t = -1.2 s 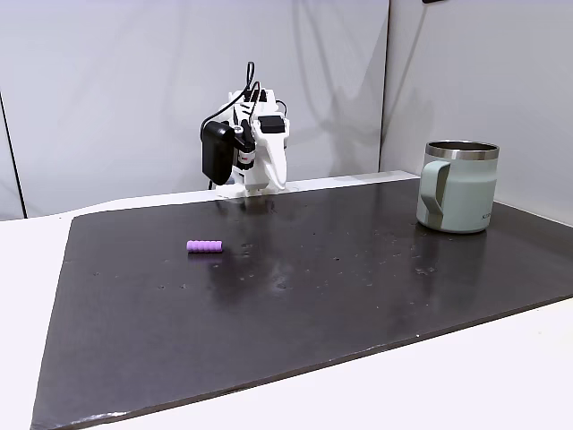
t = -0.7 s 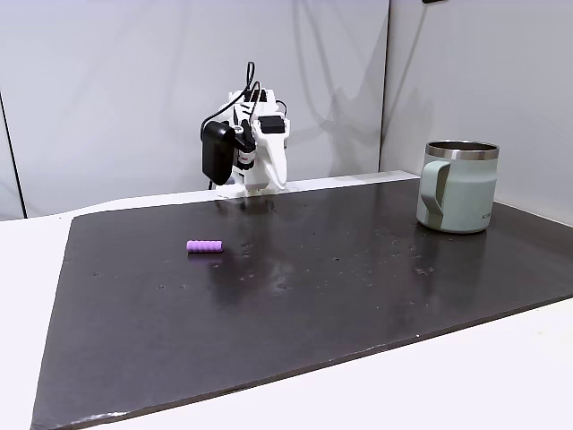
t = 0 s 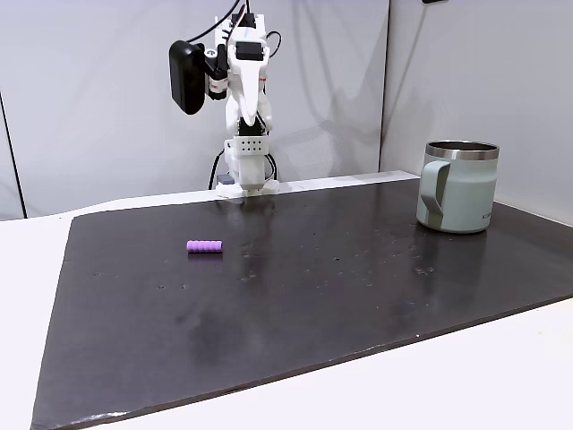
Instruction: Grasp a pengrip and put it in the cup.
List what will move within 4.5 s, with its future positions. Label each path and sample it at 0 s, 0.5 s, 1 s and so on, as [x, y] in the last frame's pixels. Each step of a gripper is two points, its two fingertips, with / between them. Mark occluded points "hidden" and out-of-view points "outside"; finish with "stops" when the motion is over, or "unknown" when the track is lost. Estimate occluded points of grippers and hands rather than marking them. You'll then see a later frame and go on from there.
purple pen grip: [204, 246] [204, 246] [204, 246] [204, 245] [205, 243] [206, 241] [230, 209] [303, 141] [394, 102] [443, 104]
white robot gripper: [250, 125]/[250, 125] [229, 154]/[230, 152] [209, 184]/[211, 180] [198, 209]/[200, 203] [200, 227]/[201, 221] [201, 245]/[202, 239] [226, 213]/[227, 207] [302, 144]/[299, 140] [398, 103]/[388, 102] [449, 104]/[436, 104]

